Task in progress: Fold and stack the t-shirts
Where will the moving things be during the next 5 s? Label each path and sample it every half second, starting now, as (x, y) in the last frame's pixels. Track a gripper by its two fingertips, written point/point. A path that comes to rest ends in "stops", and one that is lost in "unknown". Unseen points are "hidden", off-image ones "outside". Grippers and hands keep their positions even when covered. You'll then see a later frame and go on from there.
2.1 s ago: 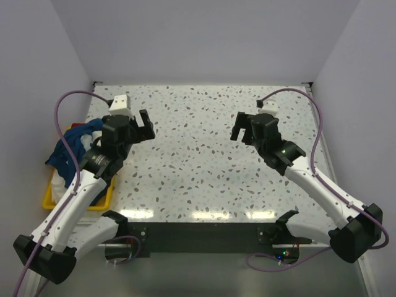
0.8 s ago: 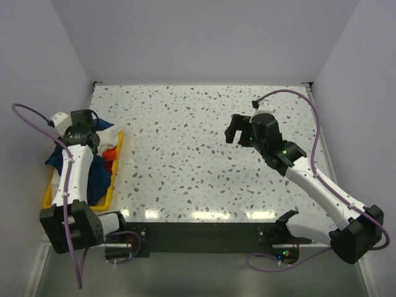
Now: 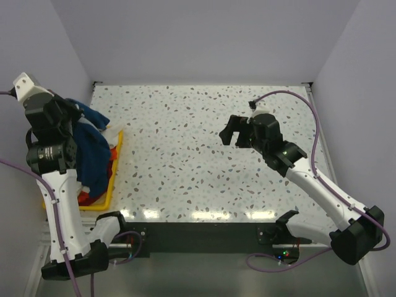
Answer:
blue t-shirt with cartoon print: (85, 147) (125, 118) (172, 134) (205, 146) (205, 146) (206, 145) (204, 134) (201, 106) (199, 109) (201, 127) (208, 135)
robot's left gripper: (72, 102)/(72, 102) (129, 61)/(129, 61) (173, 85)/(183, 83) (163, 145)/(173, 142) (176, 160)/(185, 158) (181, 158)/(187, 157) (179, 116)/(179, 116) (148, 67)/(148, 67) (131, 8)/(131, 8) (175, 93)/(186, 89) (176, 125)/(186, 122)
robot's right gripper: (220, 134)/(240, 134) (222, 130)/(242, 131) (227, 128)/(247, 129) (218, 142)/(237, 142) (234, 135)/(248, 139) (223, 137)/(228, 139) (232, 116)/(232, 116) (261, 72)/(261, 72) (295, 55)/(295, 55) (272, 121)/(272, 121) (268, 129)/(268, 129)

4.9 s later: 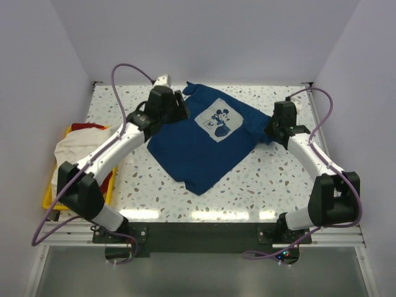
robot's left gripper: (176, 115)/(187, 112) (171, 151)/(182, 149) (186, 179)/(198, 181) (199, 188)/(209, 193) (202, 186)/(206, 188) (198, 168)/(198, 168) (200, 180)/(209, 188) (208, 197)/(213, 203) (211, 201)/(218, 209) (201, 197)/(201, 197) (154, 158)/(154, 158)
robot's right gripper: (268, 129)/(268, 129) (266, 118)/(266, 118) (269, 101)/(269, 101) (269, 96)/(269, 96) (267, 96)/(267, 96) (269, 89)/(269, 89) (270, 99)/(272, 100) (272, 102)/(274, 103) (270, 107)/(273, 108) (268, 112)/(271, 113) (264, 133)/(268, 135)

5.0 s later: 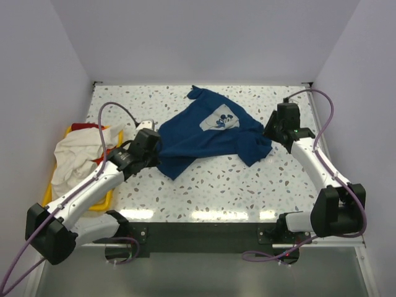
blue t-shirt with cartoon print: (212, 132) (207, 134) (207, 134) (202, 132) (198, 130) (194, 132) (192, 140) (192, 140) (192, 140) (200, 131) (214, 118)
robot's left gripper: (155, 159)/(155, 159) (149, 156)/(149, 156) (150, 156)/(150, 156) (149, 155)/(149, 155) (144, 130)/(144, 130) (128, 120)/(128, 120) (125, 119)/(125, 119) (128, 123)/(128, 123) (128, 123)/(128, 123) (126, 119)/(126, 119) (106, 85)/(106, 85)
robot's right gripper: (264, 132)/(268, 133) (258, 147)/(266, 150) (256, 151)/(264, 155) (261, 150)/(261, 150) (278, 102)/(278, 102) (249, 165)/(252, 166) (241, 172)/(248, 175) (231, 169)/(238, 172) (228, 169)/(233, 171) (244, 137)/(244, 137) (308, 83)/(308, 83)

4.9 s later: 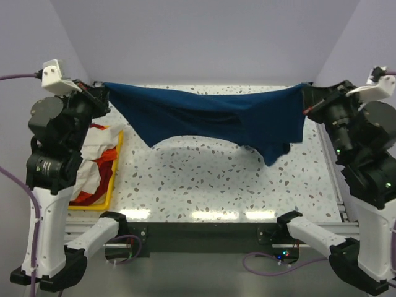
blue t-shirt with cartoon print: (213, 116) (220, 136) (217, 61) (222, 95) (226, 126) (226, 127) (226, 127) (226, 127) (227, 127) (228, 129) (228, 130)
robot's left gripper: (108, 86)/(108, 86) (128, 62)/(128, 62) (136, 28)/(136, 28) (145, 106)/(146, 106) (141, 140)/(150, 135) (140, 155)/(147, 149) (141, 159)/(148, 153) (140, 157)/(146, 151) (142, 152)/(149, 146) (145, 150)/(150, 146) (146, 146)/(146, 146)
robot's right gripper: (304, 85)/(304, 85) (290, 49)/(290, 49) (289, 26)/(289, 26) (277, 113)/(284, 117) (262, 159)/(275, 168) (246, 184)/(256, 190) (244, 190)/(252, 195) (244, 195)/(245, 196) (253, 192)/(253, 192) (258, 195)/(258, 195) (261, 196)/(261, 196)

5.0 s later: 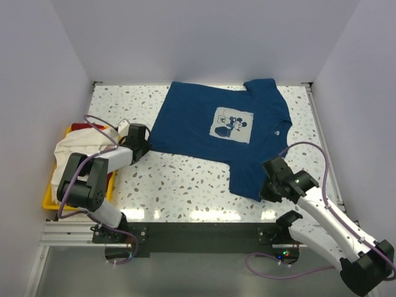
blue t-shirt with cartoon print: (228, 131) (228, 134) (230, 135) (227, 137) (225, 138) (220, 135) (218, 133) (218, 131) (218, 129) stops
robot's left gripper: (146, 146)/(146, 146) (136, 154)/(136, 154) (142, 156)/(150, 149) (144, 154)/(149, 150) (142, 154)/(142, 154) (136, 155)/(136, 155) (150, 127)/(150, 127) (148, 127)/(148, 127) (147, 122)/(147, 122) (148, 120)/(148, 120) (151, 116)/(151, 116)
robot's right gripper: (261, 197)/(261, 197) (266, 196)/(266, 196) (264, 198)/(264, 198) (263, 197)/(263, 197) (264, 197)/(264, 197) (262, 193)/(262, 193) (258, 144)/(258, 144) (263, 133)/(263, 133) (265, 128)/(265, 128) (273, 127)/(273, 127) (277, 129)/(277, 129)

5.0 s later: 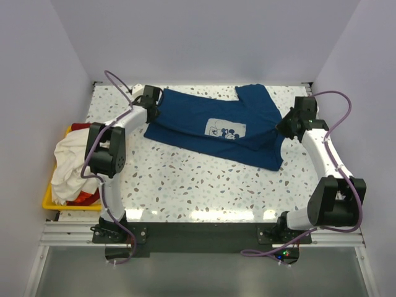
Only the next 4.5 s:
robot's left gripper: (151, 117)/(151, 117) (153, 114)/(153, 114) (153, 115)/(153, 115) (153, 115)/(153, 115) (153, 115)/(153, 115) (151, 115)/(151, 115) (152, 114)/(152, 114) (146, 118)/(155, 113) (144, 144)/(152, 137) (146, 138)/(153, 132)
robot's right gripper: (277, 129)/(277, 129) (278, 129)/(278, 129) (275, 124)/(275, 124) (274, 119)/(274, 119) (272, 122)/(272, 122) (273, 122)/(273, 122) (275, 122)/(275, 122) (264, 121)/(272, 128) (255, 142)/(263, 147) (255, 141)/(263, 146)

